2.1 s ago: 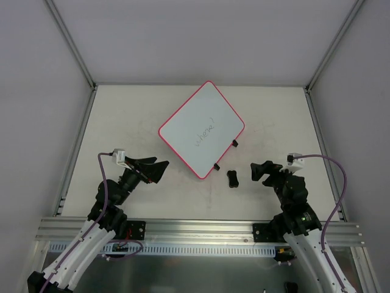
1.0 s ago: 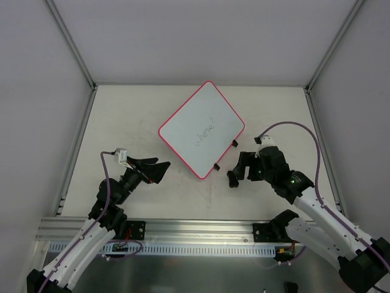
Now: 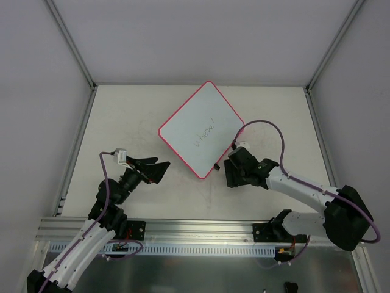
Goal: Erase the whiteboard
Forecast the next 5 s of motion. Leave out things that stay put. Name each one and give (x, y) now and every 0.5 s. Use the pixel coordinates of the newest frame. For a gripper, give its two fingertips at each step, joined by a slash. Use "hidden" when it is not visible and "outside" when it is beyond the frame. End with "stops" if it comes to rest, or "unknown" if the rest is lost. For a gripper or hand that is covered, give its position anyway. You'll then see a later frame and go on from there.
black eraser: (233, 179) (233, 179) (233, 179) (232, 176) (232, 170) (222, 153) (211, 149) (209, 147) (206, 145) (203, 144) (200, 145)
left gripper: (158, 159)/(171, 162) (158, 159)/(171, 162) (159, 159)/(171, 163) (158, 159)/(170, 163) (158, 158)/(170, 163) (160, 161)/(174, 164) (162, 157)/(176, 158) (167, 147)/(180, 148) (171, 143)/(181, 143) (174, 142)/(181, 142) (176, 142)/(180, 143)
right gripper: (229, 186)/(241, 184) (225, 181)/(239, 179) (227, 181)/(239, 179) (228, 178)/(237, 177) (228, 171)/(236, 170) (219, 154)/(225, 153) (208, 150)/(215, 149) (205, 148)/(212, 146) (203, 146)/(210, 144) (200, 145)/(207, 144) (197, 147)/(203, 145)

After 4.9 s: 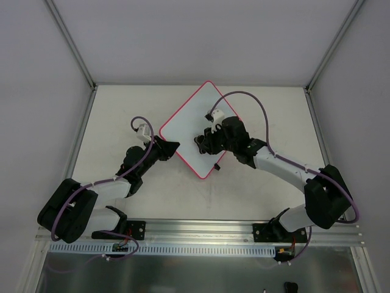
black eraser: (200, 145) (197, 148) (195, 148) (198, 141) (207, 123) (219, 115) (217, 118) (206, 131) (196, 142) (196, 143) (215, 135)
right gripper: (197, 146)/(204, 144) (194, 150)/(200, 148) (192, 150)/(199, 148) (195, 142)/(202, 140) (204, 124)/(211, 122) (216, 115)/(222, 114) (213, 119)/(220, 118) (203, 132)/(210, 130) (193, 143)/(199, 141) (193, 145)/(199, 143) (212, 136)/(218, 135)

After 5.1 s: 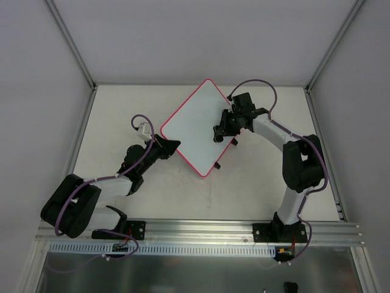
black eraser: (218, 134) (225, 128) (211, 138) (200, 144) (199, 149) (200, 152) (210, 154) (218, 154) (203, 151) (202, 150) (206, 149)
right gripper: (215, 134)/(222, 133) (222, 128)/(229, 128) (208, 139)/(215, 138) (197, 145)/(203, 144) (196, 149)/(202, 149) (197, 151)/(203, 152) (207, 153)/(214, 155) (215, 154)/(222, 155) (200, 151)/(207, 151) (199, 150)/(206, 150) (203, 149)/(209, 149)

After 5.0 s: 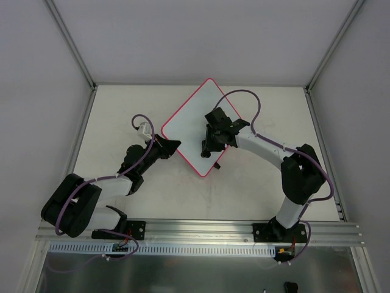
black eraser: (206, 149) (199, 148) (191, 147) (190, 147) (208, 151) (229, 162) (238, 169) (239, 171) (238, 172) stops
left gripper: (178, 141)/(182, 142) (178, 141)/(181, 142) (177, 141)/(181, 142) (177, 141)/(181, 142) (178, 141)/(182, 142) (178, 141)/(182, 142) (177, 141)/(181, 142) (171, 141)/(182, 144) (160, 137)/(183, 146) (158, 139)/(183, 148) (157, 141)/(183, 148)
right gripper: (203, 149)/(210, 149) (196, 148)/(203, 148) (188, 147)/(194, 147) (187, 147)/(194, 147) (205, 151)/(212, 151) (225, 162)/(232, 162) (235, 169)/(242, 169) (235, 171)/(243, 171) (233, 172)/(242, 172) (230, 173)/(244, 173) (229, 172)/(244, 173)

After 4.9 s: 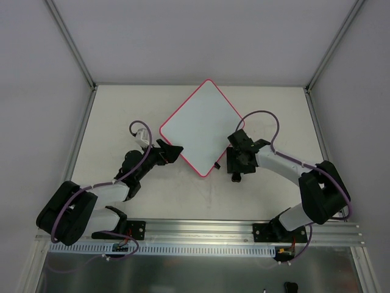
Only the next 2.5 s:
left gripper: (158, 140)/(183, 148) (154, 143)/(182, 149) (159, 153)/(174, 155) (147, 157)/(171, 164) (155, 164)/(170, 166) (155, 163)/(169, 166)
right gripper: (229, 173)/(245, 173) (229, 172)/(242, 172) (237, 176)/(249, 177) (245, 182)/(257, 184) (249, 185)/(260, 188) (249, 185)/(260, 188)

